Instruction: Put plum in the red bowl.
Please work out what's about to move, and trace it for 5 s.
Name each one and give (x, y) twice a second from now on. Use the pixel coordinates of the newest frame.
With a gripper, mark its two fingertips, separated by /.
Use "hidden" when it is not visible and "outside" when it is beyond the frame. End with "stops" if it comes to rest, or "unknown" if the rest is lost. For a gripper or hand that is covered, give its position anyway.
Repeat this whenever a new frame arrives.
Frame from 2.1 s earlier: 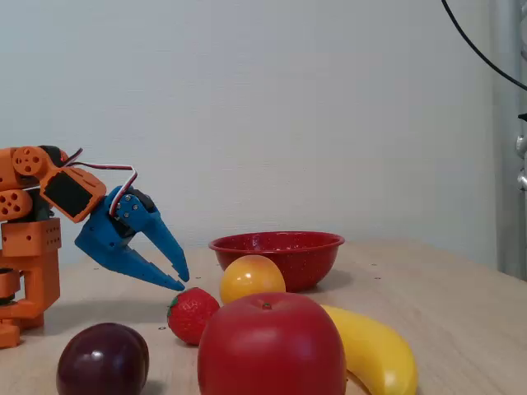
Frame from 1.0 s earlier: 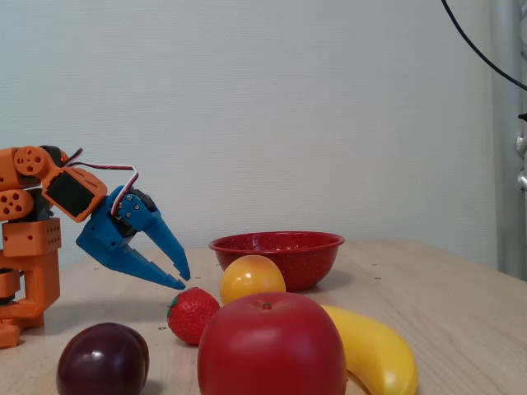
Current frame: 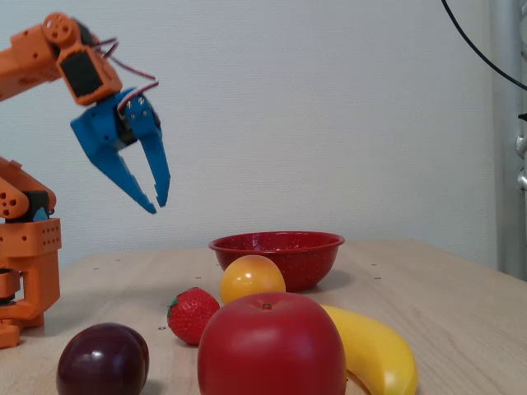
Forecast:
dark purple plum: (103, 365) (103, 365) (103, 365) (103, 365) (103, 365) (103, 365) (103, 365) (103, 365) (103, 365) (101, 365) (91, 366)
blue robot gripper: (154, 212)/(162, 206) (110, 248)/(141, 244) (67, 284)/(119, 282) (43, 315)/(136, 301) (31, 342)/(180, 308) (28, 367)/(185, 334) (30, 385)/(188, 350) (31, 392)/(187, 361) (31, 393)/(181, 371) (31, 393)/(174, 381) (33, 393)/(157, 390)

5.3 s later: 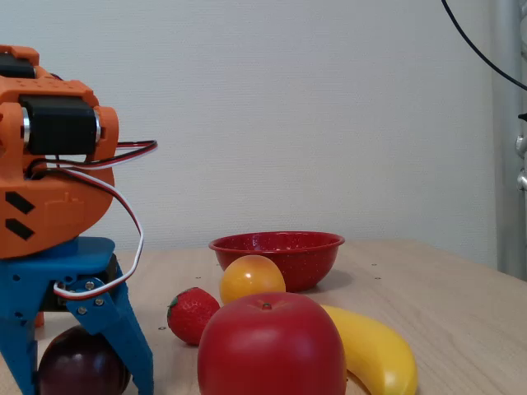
dark purple plum: (85, 367) (82, 366) (138, 273) (196, 196) (229, 165) (258, 195) (271, 242) (277, 253) (280, 257) stops
blue robot gripper: (35, 393)/(147, 393) (33, 393)/(140, 393) (95, 304)/(195, 299) (164, 227)/(246, 214) (210, 190)/(265, 173) (248, 219)/(285, 196) (256, 253)/(295, 229) (268, 206)/(282, 194) (241, 201)/(245, 193) (214, 258)/(217, 249) (201, 267)/(204, 258)

